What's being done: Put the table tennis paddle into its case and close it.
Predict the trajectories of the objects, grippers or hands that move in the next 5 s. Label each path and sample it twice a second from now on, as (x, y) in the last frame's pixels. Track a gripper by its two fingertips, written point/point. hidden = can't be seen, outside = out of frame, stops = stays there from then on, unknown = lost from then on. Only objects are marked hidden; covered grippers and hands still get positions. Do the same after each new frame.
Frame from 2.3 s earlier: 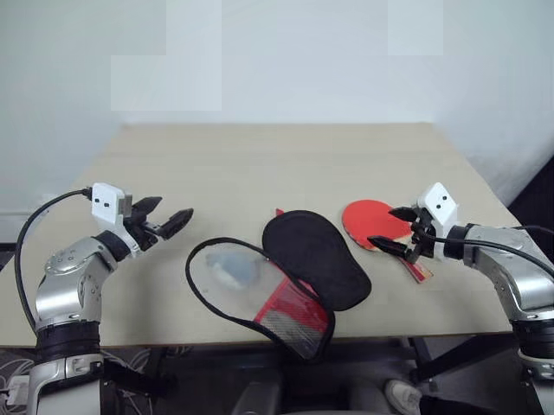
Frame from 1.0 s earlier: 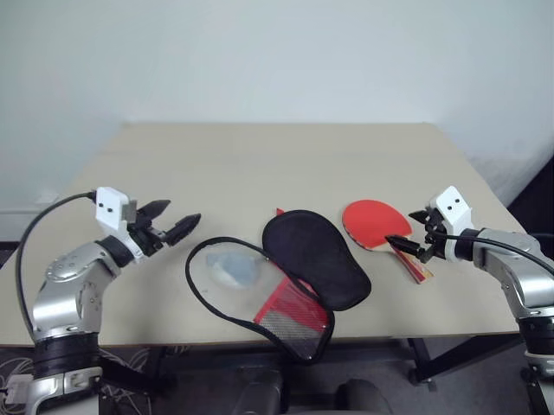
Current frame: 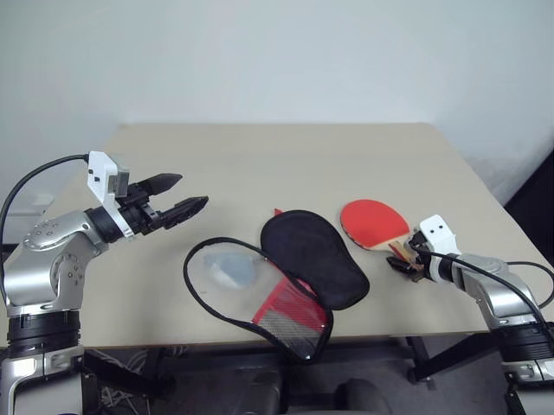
red table tennis paddle: (383, 235) (379, 232) (350, 236) (316, 241) (304, 245) (306, 247) stops
red and black paddle case: (280, 282) (277, 282) (276, 282) (276, 282) (276, 282) (276, 282) (276, 282) (276, 282) (279, 279) (299, 262) (314, 256)
blue and white plush zipper charm: (231, 270) (228, 270) (227, 270) (227, 270) (227, 270) (227, 270) (227, 270) (227, 270) (230, 269) (254, 263) (265, 262)
left gripper: (183, 176)/(209, 198) (185, 178)/(212, 199) (186, 179)/(212, 199) (187, 180)/(213, 200) (187, 180)/(213, 200) (188, 180)/(214, 200) (184, 197)/(208, 218) (168, 232)/(189, 255) (195, 259)/(216, 283) (263, 252)/(284, 278) (288, 226)/(308, 249)
right gripper: (386, 259)/(406, 242) (387, 254)/(401, 245) (364, 257)/(376, 249) (335, 263)/(346, 254) (324, 268)/(335, 257) (321, 272)/(336, 255) (331, 263)/(348, 240) (356, 235)/(364, 224) (369, 218)/(370, 215) (373, 211)/(374, 209) (377, 208)/(379, 205)

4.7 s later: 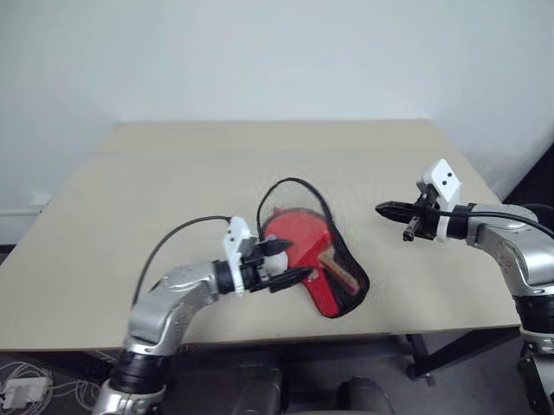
red and black paddle case: (312, 252) (315, 259) (315, 259) (315, 259) (318, 258) (324, 257) stops
blue and white plush zipper charm: (269, 259) (262, 264) (264, 260) (264, 260) (268, 258) (277, 252) (262, 255) (246, 257) stops
left gripper: (293, 243)/(313, 269) (285, 215)/(305, 236) (299, 263)/(306, 269) (306, 276)/(311, 277) (311, 281)/(317, 274) (313, 280)/(327, 261) (304, 289)/(318, 267) (322, 298)/(337, 279) (320, 305)/(336, 283) (329, 294)/(345, 270) (330, 291)/(346, 271)
right gripper: (375, 208)/(377, 206) (378, 207)/(380, 205) (371, 215)/(373, 213) (368, 237)/(369, 234) (365, 246)/(367, 244) (364, 244)/(365, 241) (362, 245)/(364, 243) (360, 248)/(362, 246) (356, 248)/(358, 246) (347, 252)/(349, 249) (346, 249)/(347, 247)

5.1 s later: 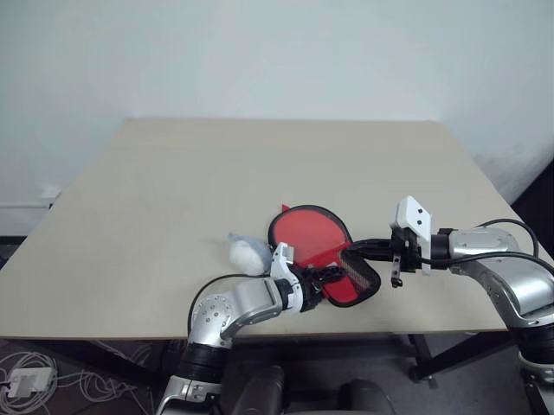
red table tennis paddle: (317, 245) (312, 248) (303, 269) (298, 300) (300, 306) (301, 305) (298, 310) (295, 310) (289, 310) stops
red and black paddle case: (323, 256) (318, 260) (307, 281) (299, 313) (300, 318) (301, 317) (298, 322) (295, 324) (290, 323) stops
blue and white plush zipper charm: (248, 257) (244, 257) (229, 266) (217, 279) (220, 278) (223, 276) (221, 276) (217, 278) (212, 279) stops
left gripper: (330, 290)/(346, 271) (327, 291)/(333, 285) (310, 314)/(315, 313) (290, 349)/(296, 352) (289, 354)/(295, 359) (289, 349)/(296, 354) (273, 335)/(283, 348) (226, 256)/(245, 275) (208, 229)/(229, 246) (210, 249)/(229, 264) (214, 261)/(230, 272)
right gripper: (345, 249)/(347, 246) (351, 241)/(353, 239) (350, 242)/(352, 240) (348, 248)/(350, 245) (346, 251)/(347, 248) (344, 251)/(346, 248) (342, 251)/(344, 248) (317, 251)/(320, 248) (301, 248)/(303, 245) stops

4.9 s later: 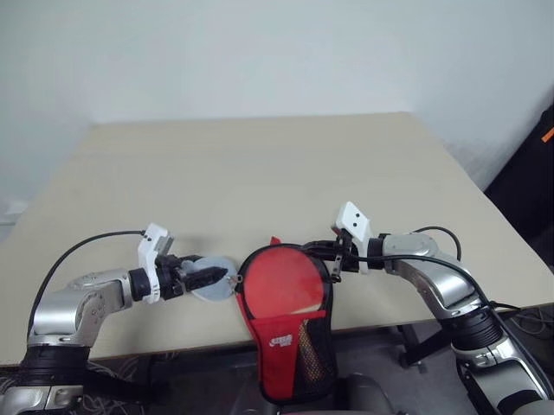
red table tennis paddle: (287, 310) (287, 310) (287, 310) (285, 310) (278, 311) (274, 313) (267, 315) (260, 316) (259, 311) (261, 299) (261, 299)
red and black paddle case: (288, 322) (288, 322) (288, 322) (286, 323) (280, 324) (276, 326) (269, 327) (262, 329) (261, 323) (261, 310) (261, 310)
blue and white plush zipper charm: (211, 278) (215, 279) (214, 277) (210, 278) (201, 280) (195, 282) (187, 287) (180, 289) (187, 280) (203, 261) (203, 259)
left gripper: (210, 259)/(229, 271) (227, 272)/(237, 276) (224, 271)/(230, 273) (220, 272)/(226, 274) (210, 276)/(216, 277) (205, 278)/(211, 279) (196, 282)/(202, 283) (188, 286)/(194, 287) (194, 276)/(199, 277) (209, 256)/(214, 258) (208, 253)/(213, 255)
right gripper: (299, 249)/(302, 246) (300, 248)/(302, 245) (301, 248)/(304, 245) (296, 253)/(298, 250) (283, 264)/(285, 260) (261, 273)/(263, 270) (255, 280)/(257, 277) (253, 283)/(255, 280) (252, 285)/(254, 282) stops

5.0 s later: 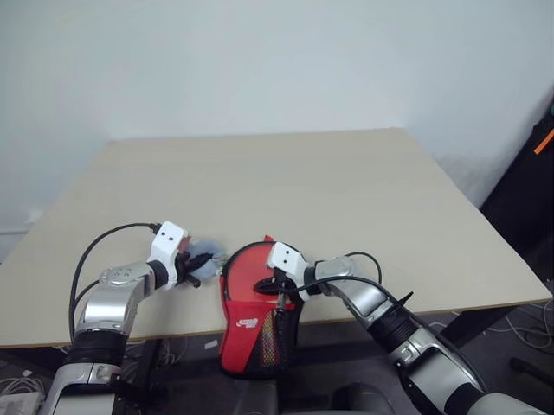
red table tennis paddle: (261, 299) (260, 291) (253, 284) stops
red and black paddle case: (261, 310) (260, 300) (253, 293) (250, 290) (247, 292) stops
blue and white plush zipper charm: (203, 259) (209, 247) (211, 237) (222, 226) (259, 203) (301, 215) (293, 223) (299, 221) stops
left gripper: (208, 253)/(213, 255) (212, 240)/(217, 243) (214, 228)/(220, 230) (224, 219)/(230, 221) (261, 201)/(266, 205) (306, 214)/(312, 216) (280, 210)/(292, 235) (252, 206)/(268, 228) (258, 233)/(269, 243) (270, 246)/(276, 249) (263, 250)/(268, 252)
right gripper: (254, 288)/(255, 285) (252, 289)/(254, 286) (255, 286)/(257, 283) (254, 284)/(255, 281) (245, 286)/(247, 284) (246, 285)/(248, 283) (244, 287)/(246, 284) (257, 281)/(262, 266) (277, 258)/(288, 228) (280, 226)/(296, 203) (286, 222)/(292, 215)

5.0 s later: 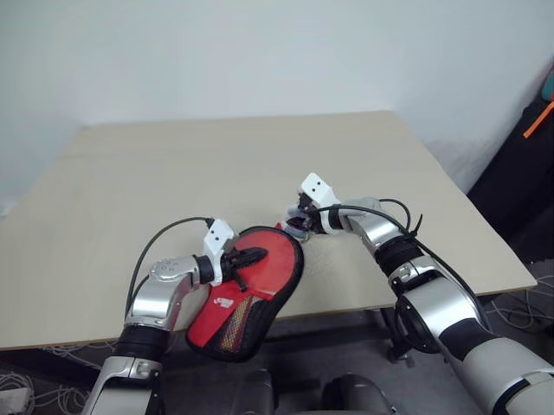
red table tennis paddle: (251, 285) (251, 285) (256, 286) (261, 287) (263, 288) (265, 289) (267, 289) (267, 289) (263, 291) stops
red and black paddle case: (248, 294) (248, 294) (252, 294) (256, 295) (258, 296) (260, 297) (261, 297) (261, 297) (258, 299) stops
blue and white plush zipper charm: (299, 222) (302, 209) (318, 223) (329, 245) (326, 266) (321, 289) (305, 306) (283, 310) (269, 322) (275, 335) (287, 349)
left gripper: (263, 250)/(268, 252) (265, 252)/(270, 254) (271, 254)/(276, 257) (277, 257)/(282, 260) (282, 259)/(287, 262) (283, 260)/(288, 263) (287, 260)/(292, 263) (293, 259)/(299, 261) (298, 256)/(303, 260) (302, 256)/(308, 259) (306, 256)/(311, 259)
right gripper: (286, 222)/(292, 215) (291, 207)/(295, 203) (307, 221)/(311, 218) (318, 247)/(323, 243) (318, 270)/(322, 265) (311, 294)/(316, 290) (294, 310)/(299, 306) (272, 314)/(277, 310) (257, 329)/(263, 324) (258, 339)/(265, 319) (261, 347)/(270, 303)

